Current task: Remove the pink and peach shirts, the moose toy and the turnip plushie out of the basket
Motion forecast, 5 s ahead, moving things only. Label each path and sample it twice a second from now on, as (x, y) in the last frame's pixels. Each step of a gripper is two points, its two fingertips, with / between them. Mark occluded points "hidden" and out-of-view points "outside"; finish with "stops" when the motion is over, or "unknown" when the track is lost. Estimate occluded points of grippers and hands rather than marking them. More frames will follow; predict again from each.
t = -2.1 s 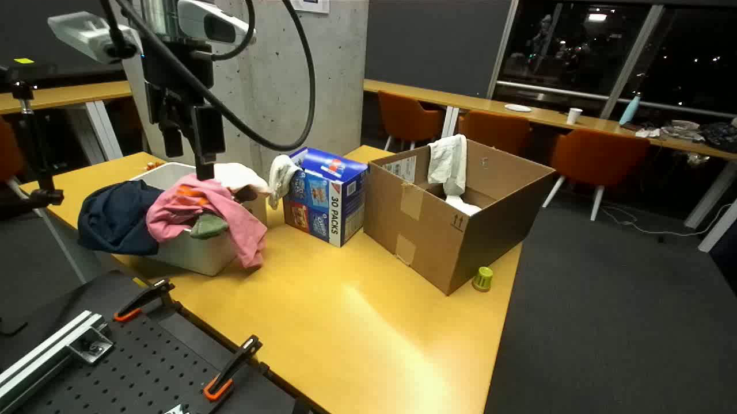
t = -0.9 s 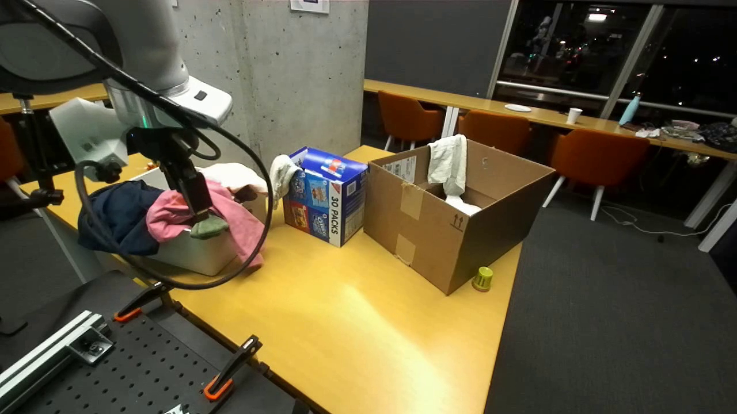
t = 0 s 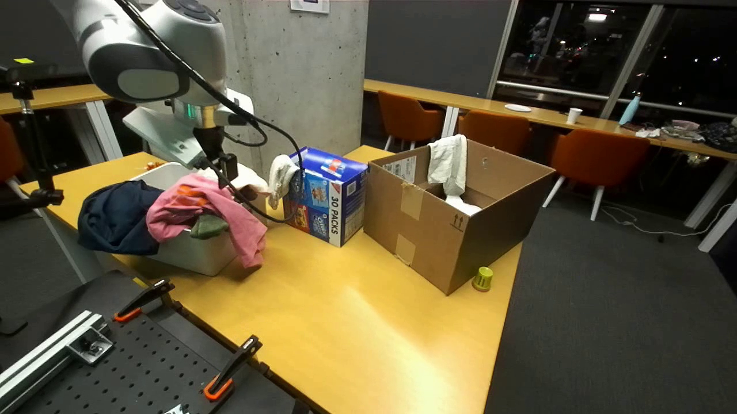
pink shirt: (208, 214) (208, 214) (206, 214) (204, 213) (218, 205) (234, 198) (250, 190) (294, 247) (331, 290) (350, 314) (355, 331)
gripper: (222, 186)/(192, 166) (225, 196)/(197, 177) (210, 203)/(191, 191) (199, 198)/(196, 196) (204, 172)/(201, 170) (212, 142)/(208, 140) (262, 150)/(258, 147) (315, 208)/(312, 204) (352, 254)/(349, 250) (362, 263)/(355, 252) (309, 220)/(292, 201)

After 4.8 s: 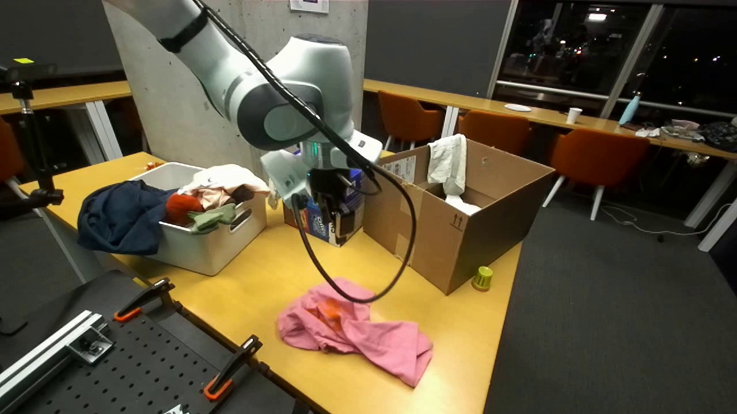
peach shirt: (225, 184) (225, 184) (225, 184) (224, 184) (223, 186) (222, 187) (224, 173) (227, 166) (267, 185) (315, 210) (364, 236)
gripper: (340, 241)/(327, 224) (264, 192)/(241, 176) (247, 171)/(218, 159) (244, 183)/(216, 172) (230, 191)/(210, 184) (224, 186)/(220, 185) (222, 161)/(219, 160) (222, 144)/(219, 143) (261, 180)/(258, 178) (326, 218)/(323, 216) (361, 220)/(358, 219)

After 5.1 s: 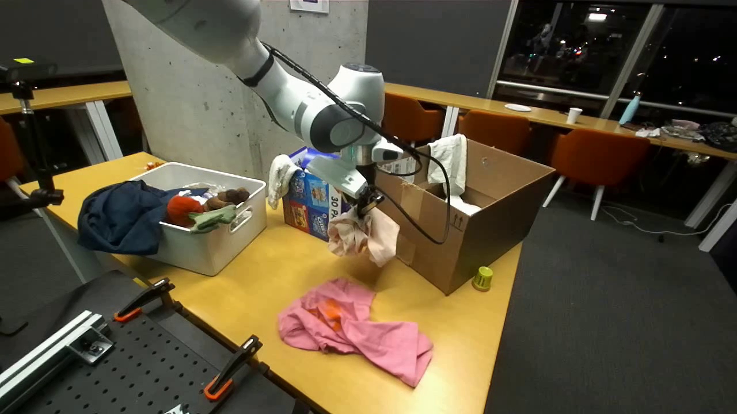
peach shirt: (364, 235) (355, 255) stops
gripper: (360, 218)/(358, 217) (354, 216)/(339, 209) (321, 204)/(295, 193) (269, 196)/(242, 187) (235, 198)/(206, 190) (239, 196)/(210, 189) (248, 193)/(219, 188) (246, 196)/(229, 193) (238, 194)/(238, 194) (237, 195)/(232, 193) (242, 197)/(220, 193)

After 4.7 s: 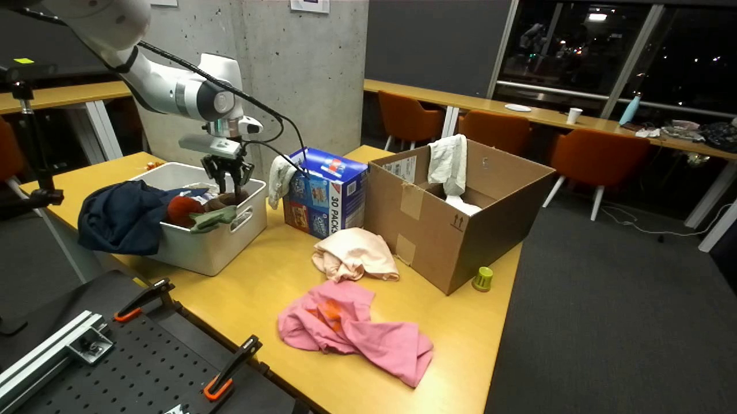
brown moose toy: (228, 200) (226, 201) (225, 202) (223, 202) (223, 200) (223, 200) (223, 202) (223, 202) (225, 199) (227, 188) (248, 193)
gripper: (238, 195)/(225, 193) (245, 200)/(217, 194) (246, 203)/(224, 198) (234, 202)/(228, 201) (228, 202)/(222, 200) (232, 201)/(209, 197) (234, 208)/(208, 203) (227, 208)/(217, 206) (224, 204)/(223, 203) (228, 180)/(226, 180) (234, 159)/(233, 159)

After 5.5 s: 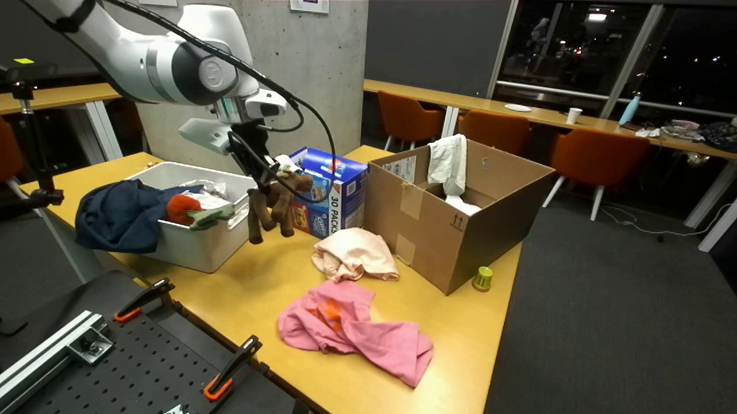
brown moose toy: (276, 204) (280, 218) (281, 233) (281, 244) stops
gripper: (267, 192)/(266, 192) (279, 213)/(278, 213) (278, 225)/(277, 225) (279, 227)/(265, 221) (246, 216)/(223, 205) (228, 216)/(207, 202) (236, 209)/(214, 197) (222, 210)/(197, 200) (212, 215)/(186, 205) (213, 208)/(186, 199) (206, 203)/(178, 196)

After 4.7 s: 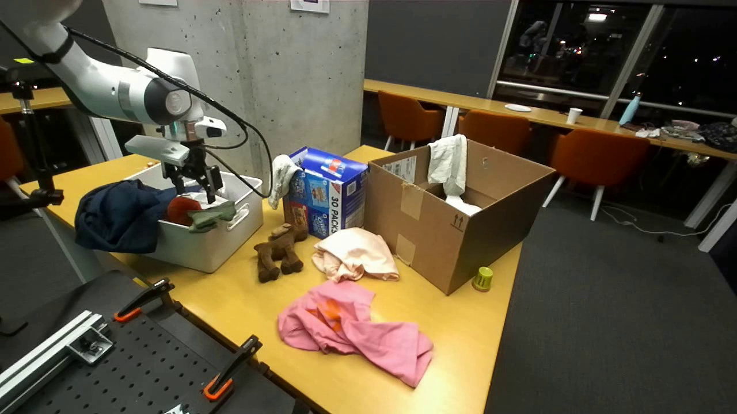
red turnip plushie with green leaves: (198, 213) (198, 213) (201, 213) (204, 213) (211, 216) (231, 237) (260, 255) (284, 268) (299, 278) (319, 283) (342, 285)
gripper: (212, 202)/(184, 194) (203, 206)/(174, 199) (198, 209)/(182, 205) (194, 204)/(191, 203) (201, 196)/(198, 195) (218, 219)/(215, 218) (251, 229)/(248, 227) (281, 244)/(279, 242) (296, 258)/(294, 256) (315, 262)/(312, 259) (341, 263)/(338, 260)

